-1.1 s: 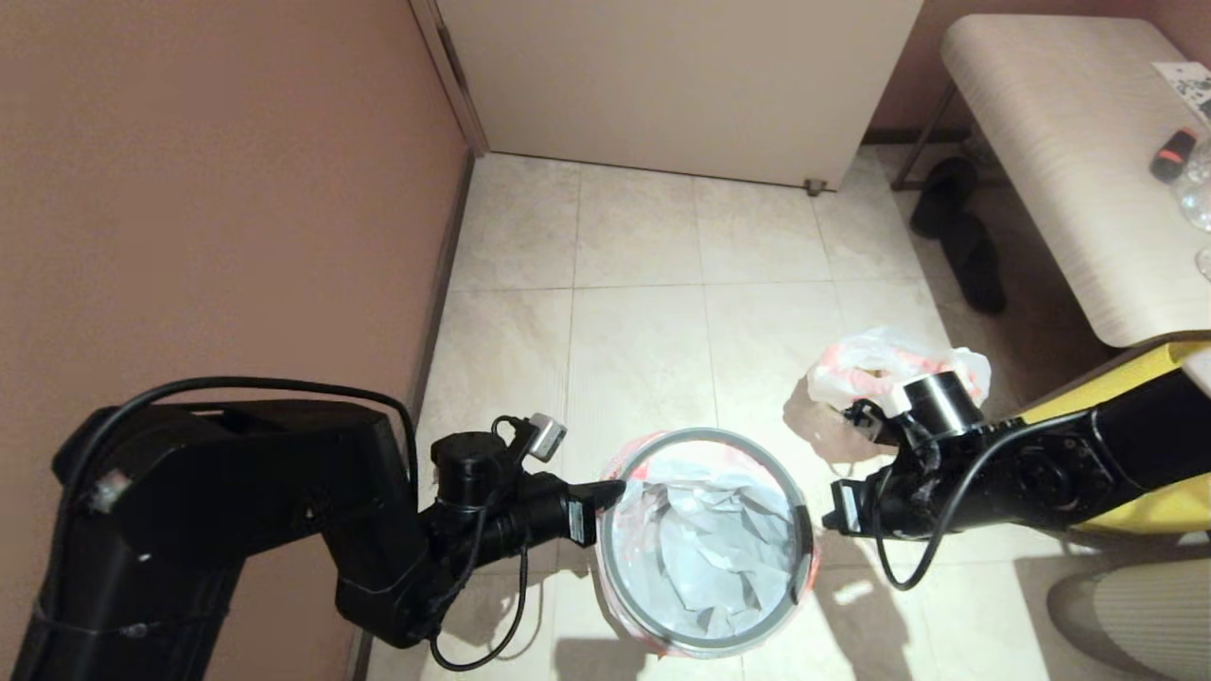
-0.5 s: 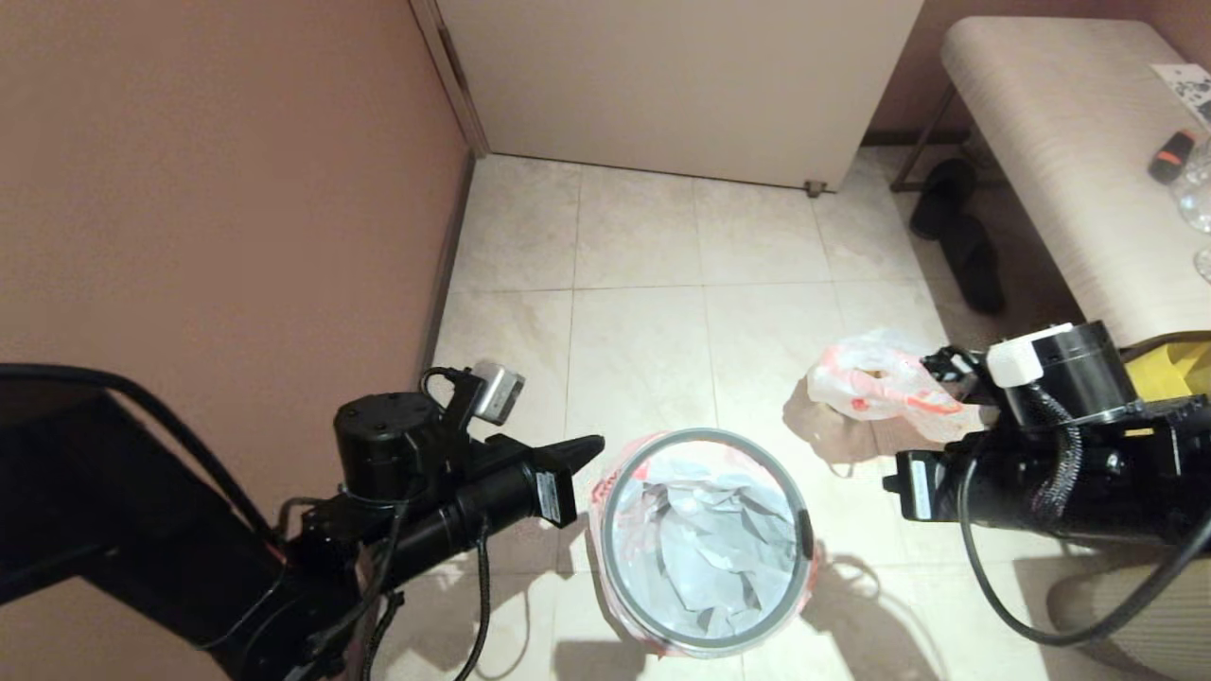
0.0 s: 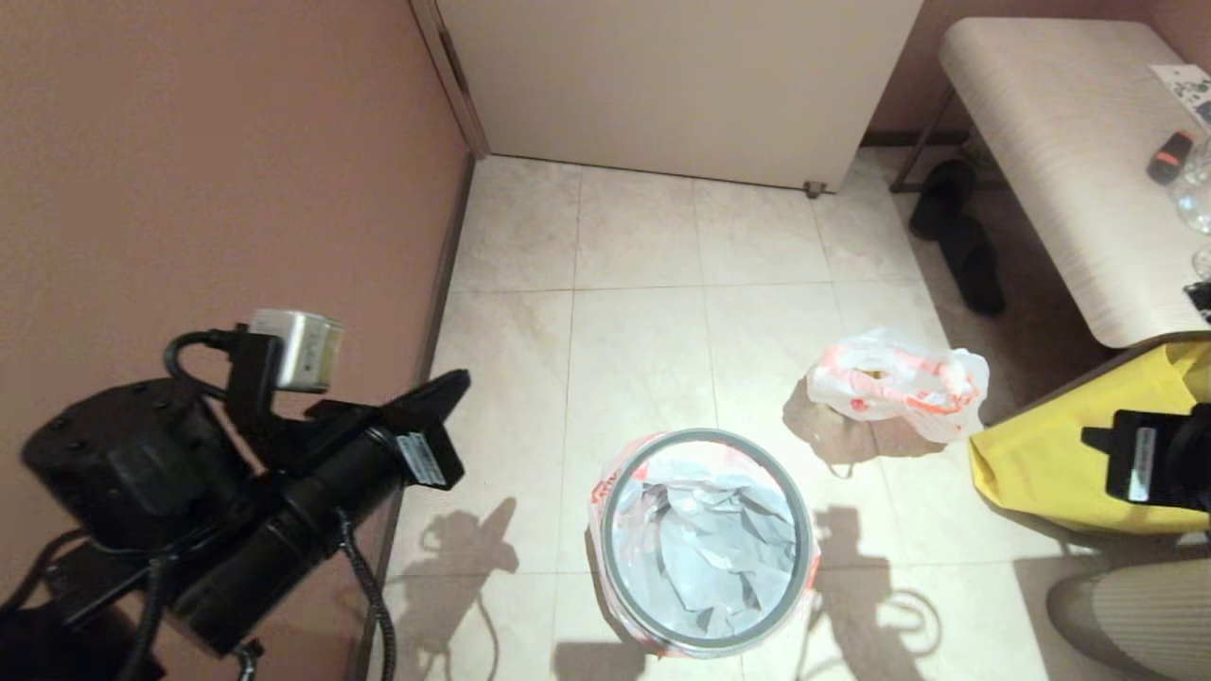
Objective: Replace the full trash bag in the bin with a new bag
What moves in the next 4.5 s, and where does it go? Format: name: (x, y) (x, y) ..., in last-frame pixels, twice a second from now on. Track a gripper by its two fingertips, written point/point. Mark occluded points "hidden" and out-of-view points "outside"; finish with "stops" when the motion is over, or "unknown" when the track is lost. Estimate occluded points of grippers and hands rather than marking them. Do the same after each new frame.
robot's left gripper: (458, 377)/(460, 377) (168, 399)/(170, 399) outside outside outside outside stops
robot's right gripper: (1085, 431)/(1088, 431) outside outside outside outside outside outside outside outside outside

